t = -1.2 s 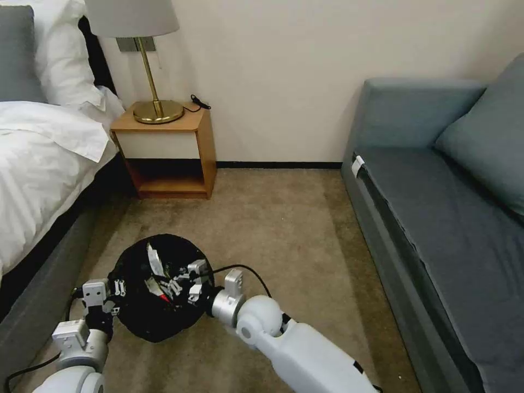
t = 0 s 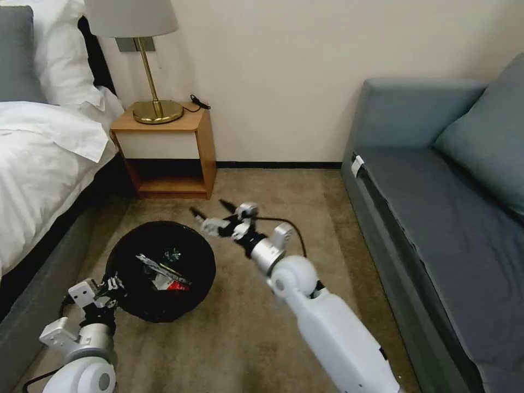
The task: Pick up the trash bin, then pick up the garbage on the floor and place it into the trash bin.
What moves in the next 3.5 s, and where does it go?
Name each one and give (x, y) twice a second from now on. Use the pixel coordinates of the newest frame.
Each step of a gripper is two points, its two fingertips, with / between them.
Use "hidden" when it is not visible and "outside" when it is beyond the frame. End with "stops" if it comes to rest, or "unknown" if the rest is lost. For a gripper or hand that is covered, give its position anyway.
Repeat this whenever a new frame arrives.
trash bin with black liner: (161, 272) (160, 281) (158, 290) stops
robot's left gripper: (114, 267)/(115, 267) (114, 287)/(115, 286) (107, 297)/(115, 288) (74, 272)/(114, 262) (115, 243)/(160, 247) (128, 252)/(172, 257) stops
robot's right gripper: (222, 200)/(195, 208) (247, 192)/(222, 195) (250, 196)/(225, 199) (270, 200)/(244, 203) (310, 222)/(282, 222) (328, 244)/(299, 241) stops

